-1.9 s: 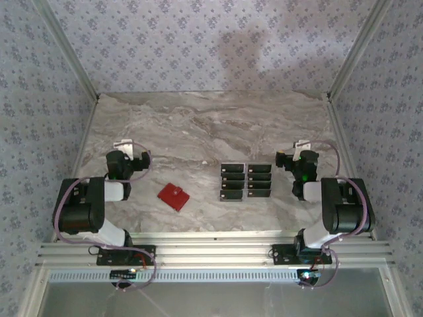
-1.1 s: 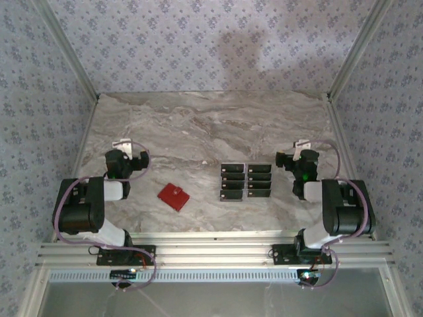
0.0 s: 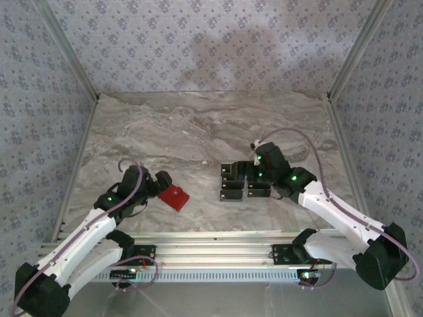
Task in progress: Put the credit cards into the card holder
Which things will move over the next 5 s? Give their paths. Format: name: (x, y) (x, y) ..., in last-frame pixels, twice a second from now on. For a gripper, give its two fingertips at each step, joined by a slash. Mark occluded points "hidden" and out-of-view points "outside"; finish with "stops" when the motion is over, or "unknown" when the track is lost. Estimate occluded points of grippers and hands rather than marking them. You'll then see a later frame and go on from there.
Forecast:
red card holder wallet: (173, 197) (173, 197) (176, 196) (176, 196) (176, 196) (176, 196) (176, 196) (177, 196) (179, 195) (183, 183) (183, 179)
robot's left gripper: (148, 190)/(166, 178) (156, 197)/(174, 185) (164, 186)/(182, 174) (157, 173)/(175, 160) (133, 177)/(149, 162) (131, 182)/(147, 166) (131, 184)/(146, 167) (131, 184)/(146, 168) (131, 183)/(146, 167) (149, 181)/(164, 166) (161, 180)/(175, 165)
robot's right gripper: (235, 167)/(255, 167) (231, 180)/(252, 177) (234, 181)/(256, 178) (219, 181)/(238, 177) (183, 191)/(195, 184) (176, 196)/(186, 188) (177, 194)/(185, 188) (177, 193)/(184, 187) (181, 188)/(181, 188) (190, 172)/(190, 172) (187, 173)/(187, 173)

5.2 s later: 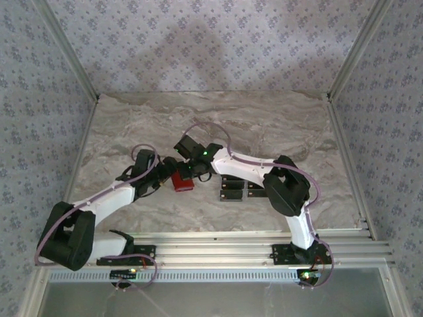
red card holder wallet: (182, 179) (183, 178) (183, 178) (182, 175) (183, 176) (185, 178) (185, 180) (184, 181) (184, 182) (179, 182) (160, 185)
robot's left gripper: (164, 177)/(176, 165) (173, 169)/(174, 168) (174, 167)/(174, 166) (173, 161)/(174, 161) (173, 161)/(174, 161) (170, 164)/(175, 160) (158, 173)/(172, 163) (153, 179)/(169, 170) (154, 183)/(170, 174) (147, 183)/(163, 174) (131, 181)/(147, 169)
robot's right gripper: (185, 173)/(185, 173) (185, 174)/(185, 174) (198, 168)/(199, 168) (193, 171)/(201, 169) (193, 174)/(200, 174) (197, 172)/(197, 172) (188, 168)/(188, 168) (197, 172)/(198, 172) (204, 174)/(204, 174) (187, 170)/(188, 170) (161, 170)/(161, 170)

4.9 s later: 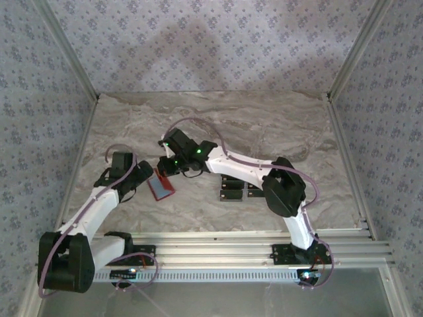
red card holder wallet: (161, 185) (160, 186) (172, 182) (173, 182) (174, 181) (175, 181) (174, 182) (176, 181) (178, 180) stops
robot's left gripper: (131, 181)/(147, 169) (134, 181)/(149, 169) (140, 185)/(155, 175) (147, 182)/(158, 174) (154, 180)/(166, 171) (158, 171)/(171, 163) (157, 174)/(170, 166) (158, 173)/(170, 164) (167, 165)/(179, 156) (160, 168)/(173, 159) (154, 176)/(166, 169)
robot's right gripper: (161, 171)/(161, 171) (195, 175)/(196, 175) (202, 176)/(202, 176) (202, 176)/(203, 176) (202, 176)/(203, 176) (202, 176)/(202, 176) (199, 176)/(204, 176) (190, 168)/(194, 168) (187, 182)/(187, 182) stops

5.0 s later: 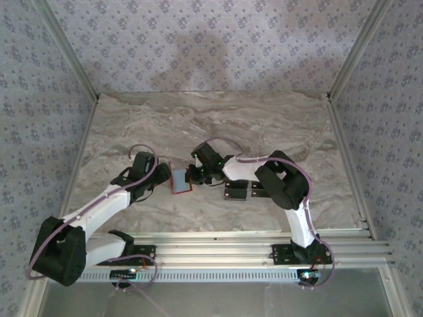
robot's left gripper: (154, 177)/(166, 170) (155, 176)/(169, 168) (161, 174)/(176, 166) (161, 174)/(173, 168) (154, 181)/(162, 177) (152, 186)/(158, 182) (149, 184)/(155, 180) (146, 178)/(157, 173) (147, 182)/(159, 175) (158, 193)/(170, 189) (166, 188)/(179, 185)
robot's right gripper: (187, 180)/(187, 180) (187, 180)/(187, 180) (187, 180)/(187, 180) (187, 180)/(187, 180) (197, 172)/(202, 173) (186, 174)/(193, 173) (185, 178)/(194, 177) (180, 178)/(188, 178) (176, 178)/(185, 178) stops

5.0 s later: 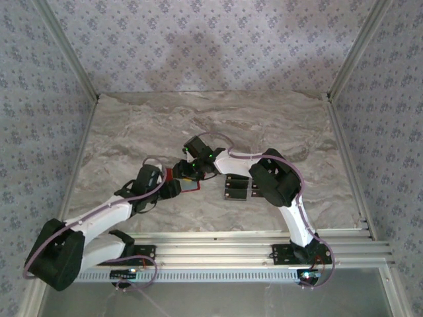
robot's left gripper: (165, 189)/(178, 186) (164, 187)/(177, 185) (162, 188)/(175, 186) (162, 188)/(174, 186) (161, 187)/(174, 185) (161, 189)/(176, 186) (161, 188)/(176, 186) (161, 189)/(173, 187) (161, 189)/(173, 187) (154, 190)/(170, 186) (148, 192)/(165, 185)
robot's right gripper: (175, 177)/(183, 178) (175, 176)/(183, 178) (175, 176)/(183, 178) (179, 169)/(188, 171) (180, 171)/(188, 173) (174, 175)/(183, 176) (174, 175)/(183, 177) (177, 170)/(185, 172) (181, 169)/(189, 171) (170, 174)/(179, 175) (161, 179)/(170, 180)

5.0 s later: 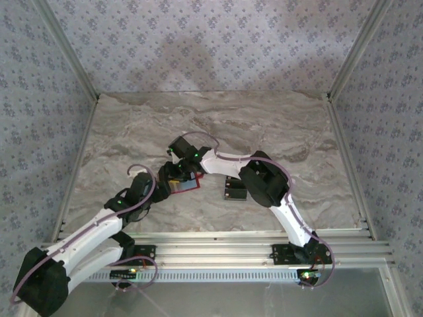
red card holder wallet: (179, 180) (179, 180) (179, 180) (179, 180) (179, 180) (179, 180) (179, 180) (179, 180) (179, 180) (184, 180) (201, 183)
clear stand with black credit cards: (250, 181) (250, 181) (250, 181) (250, 181) (250, 181) (252, 175) (263, 164) (268, 162) stops
robot's left gripper: (148, 192)/(165, 185) (145, 186)/(166, 177) (142, 178)/(162, 167) (143, 180)/(163, 170) (145, 176)/(165, 167) (145, 177)/(166, 167) (149, 176)/(169, 167) (151, 176)/(171, 168) (151, 175)/(171, 166) (153, 176)/(174, 167) (164, 179)/(185, 173)
robot's right gripper: (161, 179)/(170, 180) (171, 167)/(181, 168) (192, 195)/(203, 192) (207, 203)/(217, 198) (214, 207)/(225, 203) (220, 192)/(230, 190) (231, 174)/(241, 174) (224, 168)/(235, 167) (201, 170)/(212, 168) (212, 175)/(213, 175) (229, 183)/(229, 183)

